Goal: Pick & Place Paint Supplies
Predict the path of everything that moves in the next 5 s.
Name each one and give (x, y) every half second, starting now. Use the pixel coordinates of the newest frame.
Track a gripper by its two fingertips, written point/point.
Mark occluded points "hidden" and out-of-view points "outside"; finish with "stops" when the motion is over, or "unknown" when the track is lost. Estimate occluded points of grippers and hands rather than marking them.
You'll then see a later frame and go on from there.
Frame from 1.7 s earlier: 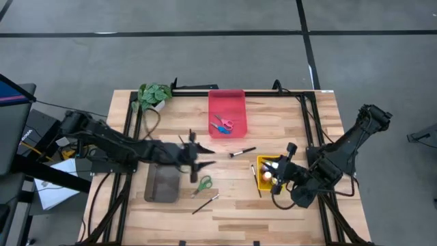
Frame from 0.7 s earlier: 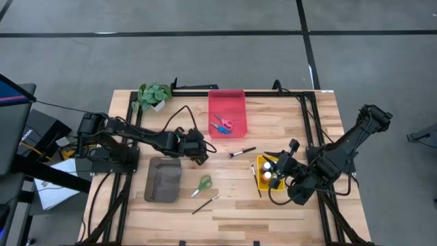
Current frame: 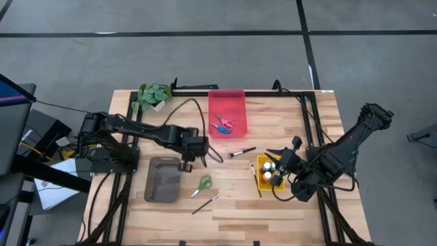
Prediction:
robot's left gripper: (196, 150)/(195, 155) (194, 159)/(192, 165) (197, 155)/(194, 162) (196, 154)/(192, 160) (195, 156)/(193, 160) (194, 157)/(194, 158) (195, 158)/(195, 158) (195, 155)/(195, 155) (195, 155)/(195, 155) (183, 179)/(183, 179) (178, 194)/(178, 194)

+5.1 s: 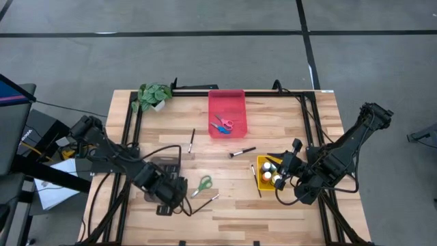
robot's left gripper: (178, 193)/(178, 193) (170, 189)/(170, 189) (171, 190)/(171, 190) (171, 189)/(171, 190) (170, 189)/(170, 192) (195, 157)/(195, 160) (205, 127)/(207, 129) (194, 139)/(196, 141) (189, 145)/(192, 148) (188, 145)/(193, 148) (187, 150)/(192, 154)

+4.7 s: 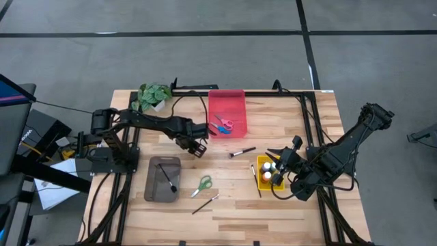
small white-tipped brush: hidden hidden hidden hidden hidden hidden (189, 144) (176, 156) (166, 169) (162, 175) (166, 177)
robot's left gripper: (188, 146)/(193, 149) (187, 152)/(192, 155) (188, 152)/(192, 155) (191, 153)/(192, 154) (191, 153)/(191, 153) (187, 153)/(187, 153) (180, 158)/(180, 158) (168, 173)/(168, 173) (159, 188)/(159, 188) (157, 193)/(157, 193) (159, 194)/(159, 194)

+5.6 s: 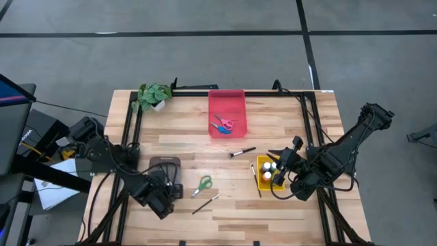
robot's left gripper: (170, 195)/(170, 195) (172, 192)/(172, 192) (171, 192)/(173, 192) (171, 192)/(175, 191) (171, 189)/(174, 190) (191, 186)/(191, 190) (209, 187)/(209, 191) (221, 199)/(221, 204) (220, 198)/(221, 203) (218, 192)/(219, 196) (217, 192)/(218, 196)

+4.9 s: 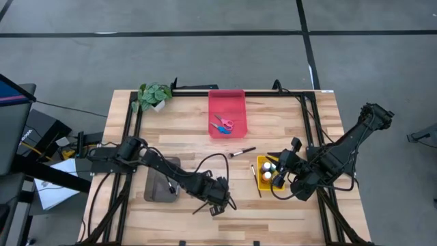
long thin paintbrush: (206, 204) (204, 204) (202, 200) (190, 203) (179, 206) (171, 203) (166, 195) (160, 187) (157, 184) (159, 183) (162, 182)
robot's left gripper: (218, 193)/(219, 197) (216, 193)/(217, 195) (217, 195)/(217, 195) (219, 200)/(219, 200) (192, 202)/(192, 202) (180, 202)/(180, 202) (177, 200)/(177, 200) (173, 184)/(173, 184) (174, 190)/(174, 190) stops

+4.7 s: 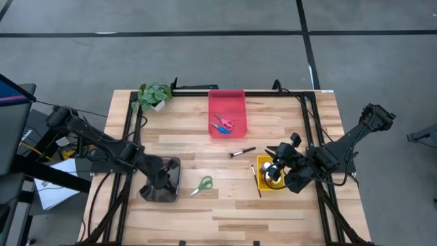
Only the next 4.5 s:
robot's left gripper: (173, 191)/(173, 191) (172, 188)/(172, 188) (172, 188)/(172, 188) (173, 187)/(172, 189) (174, 187)/(171, 189) (176, 187)/(173, 189) (191, 174)/(189, 178) (191, 141)/(191, 145) (190, 149)/(190, 153) (208, 127)/(209, 131)

